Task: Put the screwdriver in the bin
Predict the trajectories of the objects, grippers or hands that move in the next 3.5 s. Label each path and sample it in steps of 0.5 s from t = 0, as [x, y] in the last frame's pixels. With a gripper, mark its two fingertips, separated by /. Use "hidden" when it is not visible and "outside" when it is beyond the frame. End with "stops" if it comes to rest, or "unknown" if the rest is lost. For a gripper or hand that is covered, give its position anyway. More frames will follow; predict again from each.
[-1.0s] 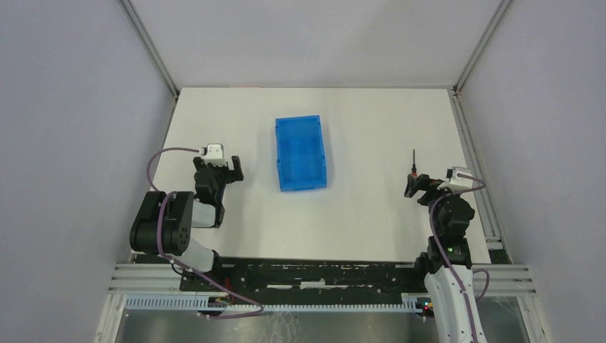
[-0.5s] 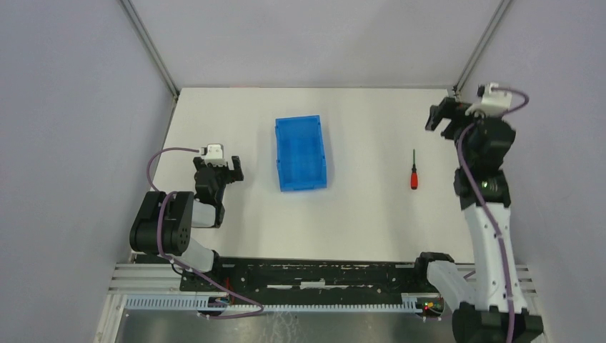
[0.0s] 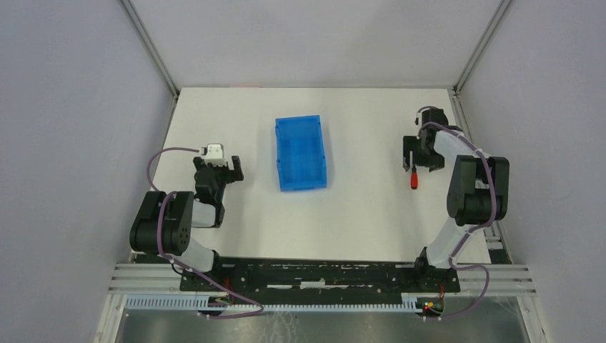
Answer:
red-handled screwdriver: [414, 171] [417, 170] [392, 128] [299, 132] [298, 164] stops
right gripper: [406, 171]/[431, 171] [414, 171]/[420, 170] [390, 130]/[397, 128] [299, 137]/[306, 135] [296, 166]/[303, 163] [295, 165]/[305, 162] [312, 134]/[329, 131] [367, 153]/[383, 153]

